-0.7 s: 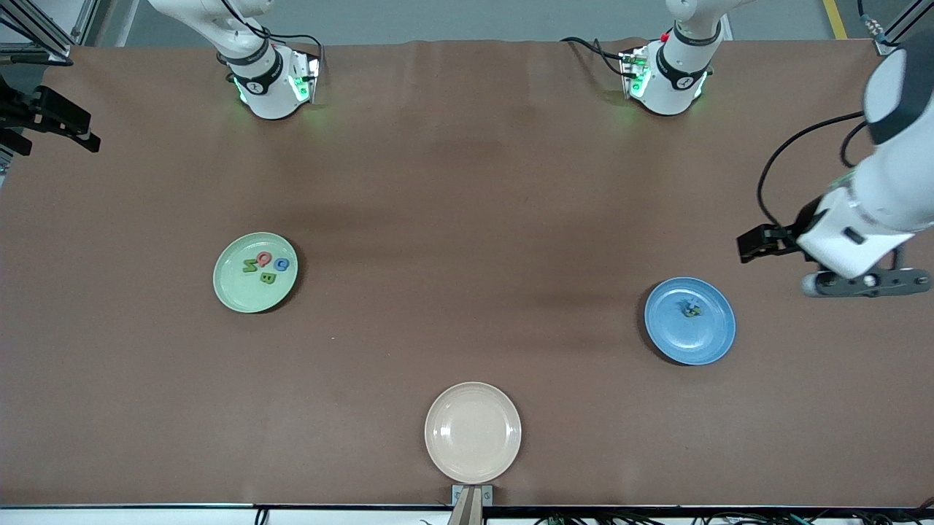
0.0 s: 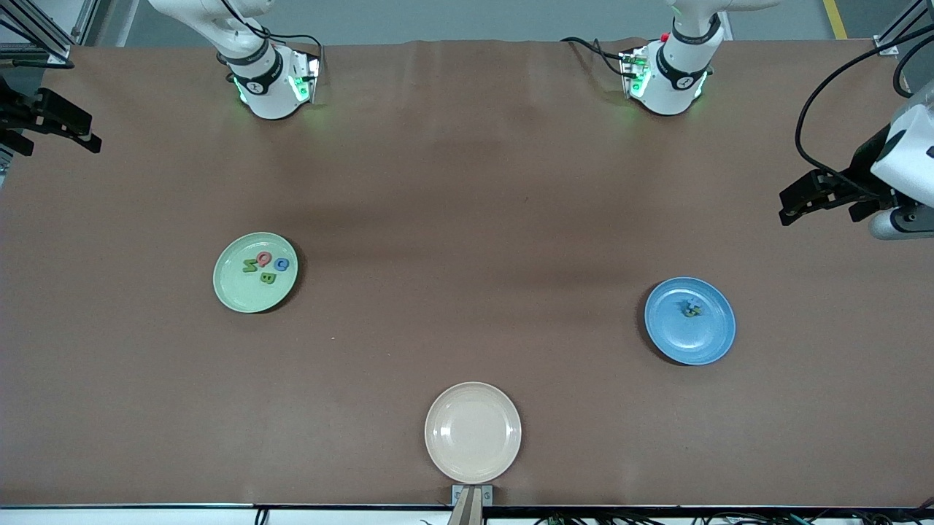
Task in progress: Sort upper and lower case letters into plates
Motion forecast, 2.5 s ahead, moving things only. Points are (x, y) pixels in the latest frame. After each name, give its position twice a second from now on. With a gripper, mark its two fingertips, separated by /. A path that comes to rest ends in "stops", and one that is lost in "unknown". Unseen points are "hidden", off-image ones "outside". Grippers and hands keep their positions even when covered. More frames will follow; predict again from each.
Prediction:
robot's left gripper: (784, 221)/(848, 217) (782, 198)/(845, 193) (795, 170)/(857, 164) (794, 165)/(856, 158) stops

